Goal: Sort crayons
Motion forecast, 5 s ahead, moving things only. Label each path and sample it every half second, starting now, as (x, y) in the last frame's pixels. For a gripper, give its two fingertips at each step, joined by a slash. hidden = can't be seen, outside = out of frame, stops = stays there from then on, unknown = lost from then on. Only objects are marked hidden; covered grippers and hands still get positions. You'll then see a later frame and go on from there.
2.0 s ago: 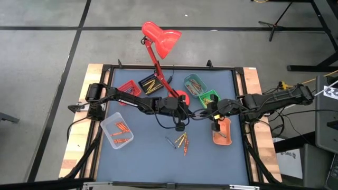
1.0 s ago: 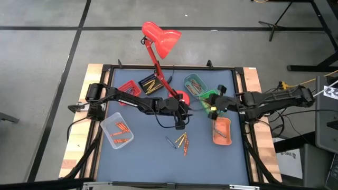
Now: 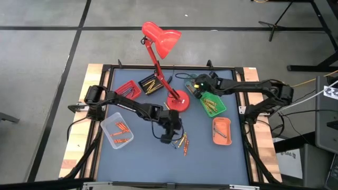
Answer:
gray crayon: (171, 142) (171, 142) (171, 142) (171, 142) (171, 142) (171, 140) hidden hidden (126, 98) stops
robot's left gripper: (180, 130)/(179, 134) (172, 139)/(170, 143) (171, 139)/(169, 143) (169, 139)/(168, 143) (169, 140)/(169, 141) (169, 140)/(169, 140) (163, 133)/(163, 133) (142, 102)/(142, 103) (129, 90)/(129, 90) (126, 90)/(127, 91) (130, 89)/(131, 91)
robot's right gripper: (199, 84)/(200, 83) (198, 85)/(200, 83) (197, 88)/(199, 85) (195, 89)/(197, 86) (190, 104)/(191, 100) (190, 120)/(189, 115) (188, 124)/(188, 120) (180, 127)/(180, 122) (180, 128)/(180, 124) (180, 130)/(179, 126) (181, 135)/(180, 130)

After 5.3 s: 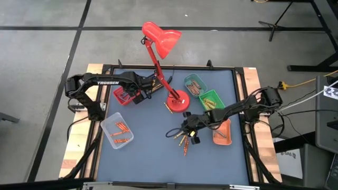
golden yellow crayon: (180, 134) (180, 133) (181, 131) (184, 121) (190, 111) (203, 103) (207, 103) stops
robot's left gripper: (130, 89)/(132, 91) (131, 89)/(132, 91) (133, 89)/(134, 91) (133, 89)/(135, 91) (134, 89)/(135, 91) (134, 89)/(136, 91) (138, 89)/(139, 91) (149, 94)/(150, 96) (165, 101)/(166, 103) stops
robot's right gripper: (181, 134)/(180, 130) (182, 135)/(181, 131) (181, 133)/(181, 132) (182, 130)/(182, 129) (192, 111)/(192, 110) (208, 103)/(209, 103) (210, 104)/(211, 103) (210, 105)/(212, 102) stops

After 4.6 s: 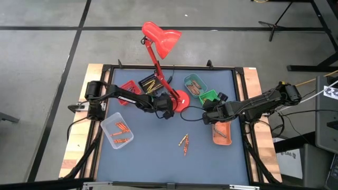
robot's left gripper: (166, 102)/(167, 104) (165, 103)/(166, 105) (165, 113)/(166, 115) (167, 116)/(169, 117) (161, 117)/(164, 117) (162, 117)/(164, 117) (162, 117)/(164, 117) (161, 116)/(162, 116) (160, 111)/(160, 111) (157, 93)/(157, 93) (153, 83)/(153, 83)

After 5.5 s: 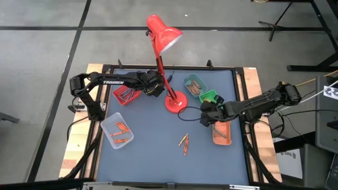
robot's left gripper: (152, 82)/(153, 84) (152, 90)/(153, 91) (159, 109)/(161, 111) (178, 135)/(178, 137) (181, 140)/(182, 142) (183, 142)/(183, 144) (185, 144)/(185, 146) (184, 141)/(184, 143) stops

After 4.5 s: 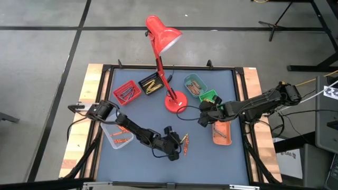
yellow crayon: (183, 140) (183, 138) (183, 137) (183, 134) (182, 127) hidden hidden hidden hidden hidden (152, 84)
robot's left gripper: (181, 141)/(182, 144) (182, 141)/(183, 143) (181, 137)/(182, 139) (180, 136)/(180, 136) (178, 125)/(178, 125) (154, 106)/(154, 106) (148, 86)/(148, 87) (147, 81)/(148, 82) (148, 82)/(150, 84) (156, 109)/(157, 112) (164, 133)/(164, 136)
robot's right gripper: (201, 110)/(203, 107) (201, 110)/(203, 107) (201, 110)/(203, 107) (201, 110)/(203, 107) (201, 112)/(203, 108) (200, 112)/(202, 109) (195, 119)/(196, 116) (193, 124)/(193, 120) (193, 125)/(193, 121) (191, 129)/(190, 125) (192, 138)/(190, 134)

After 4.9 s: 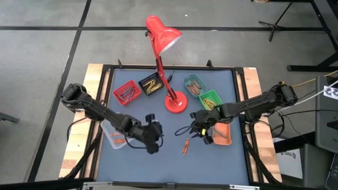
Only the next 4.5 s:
orange crayon: (185, 145) (185, 145) (185, 145) (185, 145) (185, 145) (185, 145) (183, 143) (182, 142) (180, 139) (178, 137)
robot's right gripper: (192, 137)/(190, 134) (189, 140)/(187, 137) (189, 141)/(187, 138) (188, 140)/(186, 137) (188, 140)/(186, 137) (188, 139)/(186, 136) (188, 139)/(186, 136) (187, 137)/(187, 137) (184, 137)/(183, 137) (181, 135)/(181, 135)

